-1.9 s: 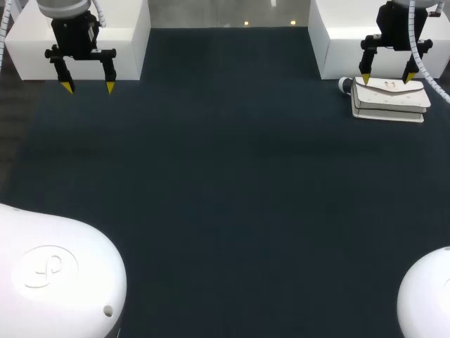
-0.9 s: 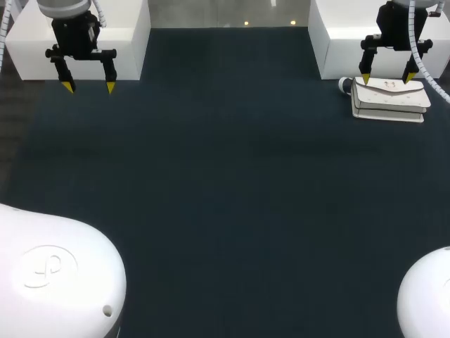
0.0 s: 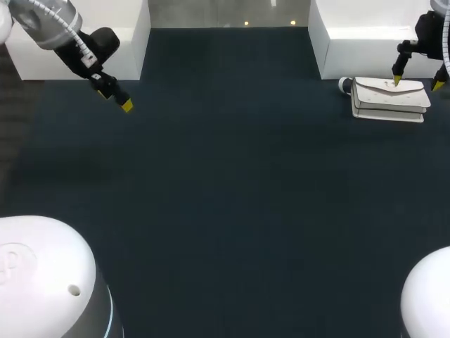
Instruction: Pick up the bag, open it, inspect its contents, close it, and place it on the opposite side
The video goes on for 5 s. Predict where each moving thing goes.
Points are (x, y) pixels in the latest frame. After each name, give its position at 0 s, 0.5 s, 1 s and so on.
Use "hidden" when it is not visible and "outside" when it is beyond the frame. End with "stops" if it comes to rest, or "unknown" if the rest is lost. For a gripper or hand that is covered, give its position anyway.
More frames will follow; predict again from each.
white handbag: (389, 99) (389, 99) (389, 99) (389, 99) (389, 99) (389, 99) (389, 99) (389, 99) (387, 100) (378, 103) (368, 108)
robot's left gripper: (116, 98) (131, 111) (135, 116) (139, 115) (151, 122) stops
robot's right gripper: (416, 83) (427, 90) (432, 91) (434, 94) (432, 96) (432, 98) (429, 95) (425, 97) (423, 98) (416, 100) (403, 102)

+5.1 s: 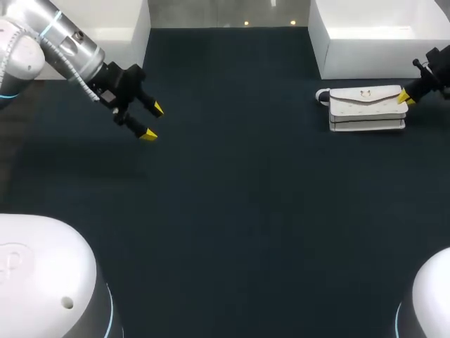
white handbag: (366, 108) (359, 109) (335, 115) (308, 127) (292, 132) (279, 137) (252, 145) (238, 145) (229, 145) stops
robot's right gripper: (403, 102) (400, 101) (369, 101) (343, 110) (319, 120) (319, 122) (287, 134) (275, 137) (265, 138) (264, 140) (271, 136)

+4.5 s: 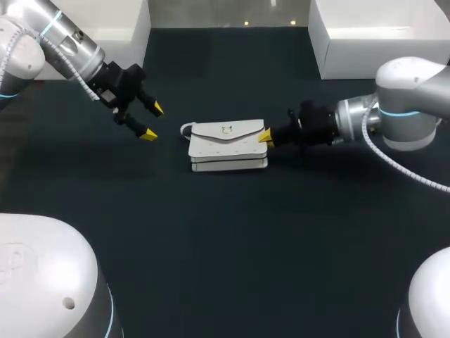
robot's left gripper: (155, 122) (155, 122) (155, 122) (155, 122) (157, 121) (159, 112) (159, 109) (168, 113) (171, 113) (180, 112) (189, 115)
robot's right gripper: (264, 140) (271, 136) (277, 125) (275, 122) (262, 118) (254, 126) (254, 132) (251, 143) (252, 146) (252, 151) (255, 154)

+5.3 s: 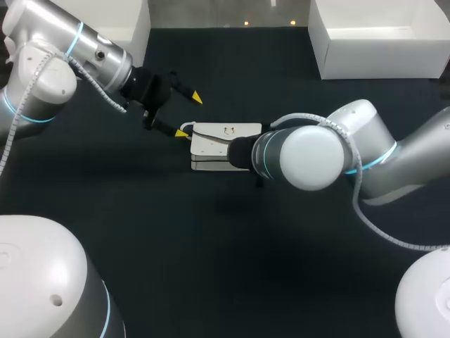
robot's left gripper: (190, 116) (190, 118) (191, 119) (195, 122) (202, 132) (209, 131) (213, 131) (215, 132) (215, 130) (210, 107) (210, 108)

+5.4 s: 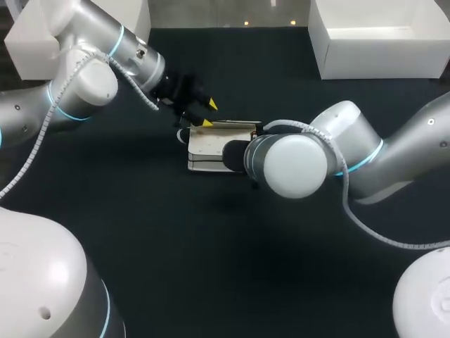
white handbag: (224, 146) (224, 145) (224, 145) (224, 145) (224, 144) (223, 140) (222, 137) (219, 130) (217, 126) stops
robot's left gripper: (210, 114) (214, 116) (216, 116) (215, 114) (216, 117) (216, 115) (214, 110) (211, 92) (207, 85) (207, 85) (203, 84)
robot's right gripper: (251, 152) (251, 152) (251, 152) (251, 152) (251, 152) (251, 152) (251, 146) (254, 128) (253, 118) (249, 113) (236, 100)

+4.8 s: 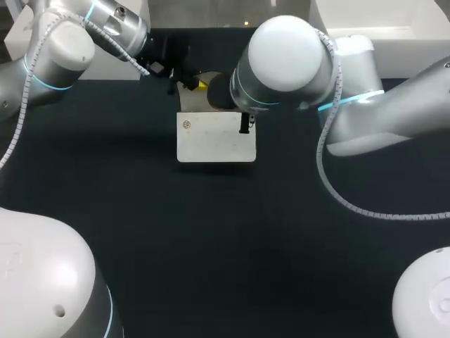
robot's right gripper: (241, 103) (233, 100) (235, 105) (232, 110) (233, 116) (232, 113) (233, 120) stops

